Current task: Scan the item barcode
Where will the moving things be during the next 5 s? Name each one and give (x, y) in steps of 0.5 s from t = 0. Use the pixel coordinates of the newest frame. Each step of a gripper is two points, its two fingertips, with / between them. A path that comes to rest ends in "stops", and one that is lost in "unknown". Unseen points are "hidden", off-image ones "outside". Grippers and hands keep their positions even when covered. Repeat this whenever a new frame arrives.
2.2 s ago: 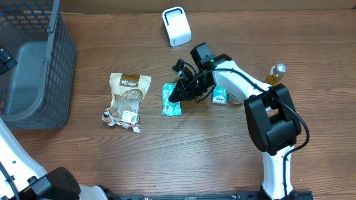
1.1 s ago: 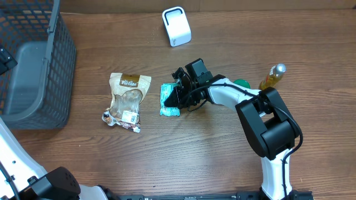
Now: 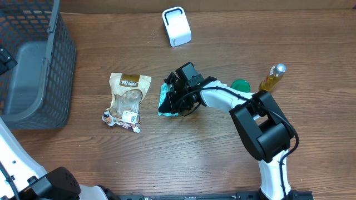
teal packet: (169, 100) (170, 100) (171, 100) (171, 100) (171, 100) (171, 101) (171, 101) (171, 101) (172, 101) (175, 106) (183, 119)
robot's right gripper: (162, 110)/(162, 110) (162, 111)/(162, 111) (170, 101)/(170, 101) (175, 105)/(175, 105) (170, 94)/(171, 94) (168, 79)/(177, 77) (167, 79)/(179, 77) (167, 81)/(178, 77) (168, 88)/(178, 84) (179, 93)/(191, 92) (192, 110)/(205, 110)

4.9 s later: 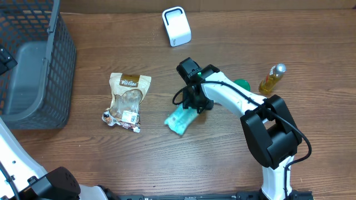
robot's right gripper: (190, 107)/(203, 107) (203, 118)/(210, 117) (201, 133)/(201, 133) (174, 129)/(177, 128) (168, 117)/(175, 114) (181, 126)/(190, 120) (181, 128)/(189, 120) (182, 124)/(190, 116) (183, 127)/(190, 119) (189, 113)/(200, 109) (195, 118)/(204, 120)

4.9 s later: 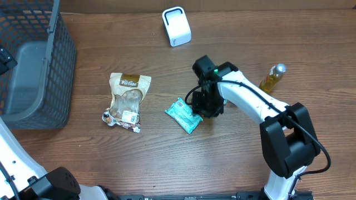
teal packet: (184, 116) (180, 114) (179, 114) (179, 109) (178, 106) stops
robot's right gripper: (195, 115)/(204, 116) (190, 118)/(198, 122) (191, 117)/(192, 117) (191, 105)/(191, 105) (188, 104)/(188, 104) stops

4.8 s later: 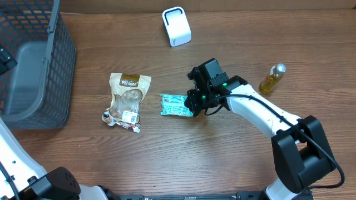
teal packet: (177, 106) (177, 106) (177, 105) (177, 104) (177, 88) (177, 48) (185, 21) (187, 17) (183, 20) (180, 23) hidden
robot's right gripper: (188, 103)/(188, 103) (188, 103)/(188, 103) (188, 103)/(188, 103) (188, 103)/(188, 103) (184, 86)/(184, 86) (190, 46)/(190, 46) (191, 19)/(191, 19) (188, 16)/(188, 16) (183, 30)/(183, 30) (180, 32)/(180, 32) (188, 27)/(188, 27)

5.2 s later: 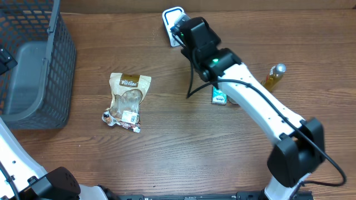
teal packet: hidden (188, 83) (185, 98) (184, 100) (184, 103) (183, 107) (184, 108) (186, 108) (193, 104) (199, 101) (205, 97)
robot's right gripper: (199, 39)/(199, 39) (193, 79)/(193, 79) (190, 90)/(203, 92) (187, 76)/(193, 75) (194, 96)/(200, 96) (194, 98)/(201, 98) (173, 108)/(179, 106) (181, 111)/(188, 108) (200, 97)/(209, 95) (155, 84)/(179, 82) (153, 85)/(176, 84)

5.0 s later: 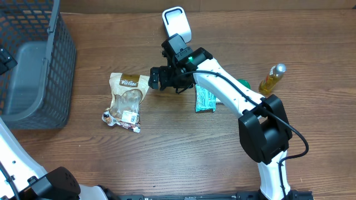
robot's left gripper: outside/(4, 57) outside/(4, 57) outside/(4, 57) outside/(4, 57) outside/(2, 54) outside/(12, 56) (38, 63)/(62, 51) (81, 61)/(85, 60) (105, 89)/(106, 89) (115, 101)/(115, 101) (118, 112)/(119, 112)

